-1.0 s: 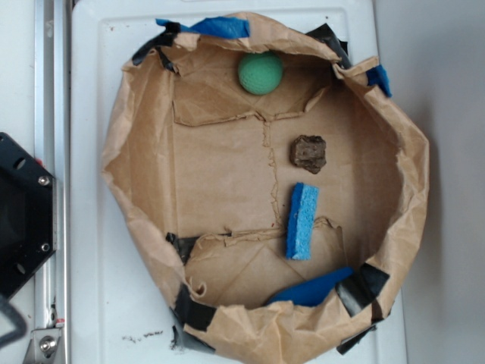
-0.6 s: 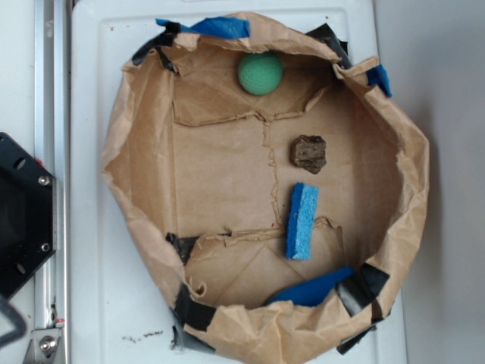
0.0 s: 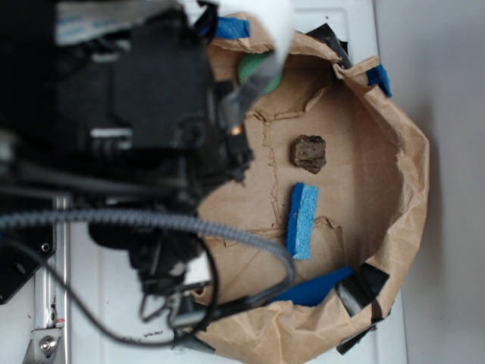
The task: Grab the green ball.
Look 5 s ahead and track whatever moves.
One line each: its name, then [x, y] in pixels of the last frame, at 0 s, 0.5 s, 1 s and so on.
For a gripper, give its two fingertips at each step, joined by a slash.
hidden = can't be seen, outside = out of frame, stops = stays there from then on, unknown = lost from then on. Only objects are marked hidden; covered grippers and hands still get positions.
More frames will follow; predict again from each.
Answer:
robot's right gripper: [186, 155]/[211, 262] [148, 165]/[198, 263] [170, 138]/[239, 210] [199, 126]/[270, 172] [230, 110]/[292, 159] [229, 110]/[292, 160] [250, 117]/[310, 159] [259, 126]/[318, 165] [253, 110]/[317, 140] [239, 108]/[303, 131] [216, 102]/[282, 119]

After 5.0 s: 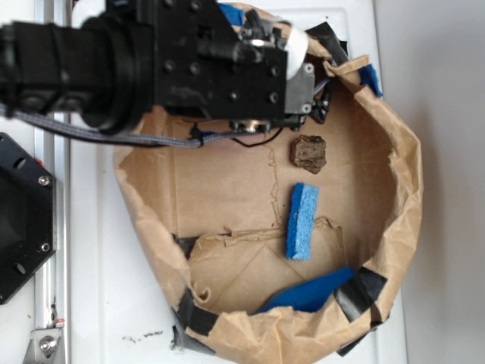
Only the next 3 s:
robot's right gripper: [216, 102]/[282, 119] [237, 92]/[298, 108] [258, 89]/[306, 100] [263, 92]/[297, 100] [263, 92]/[293, 101] [246, 139]/[270, 166] [236, 167]/[246, 206]

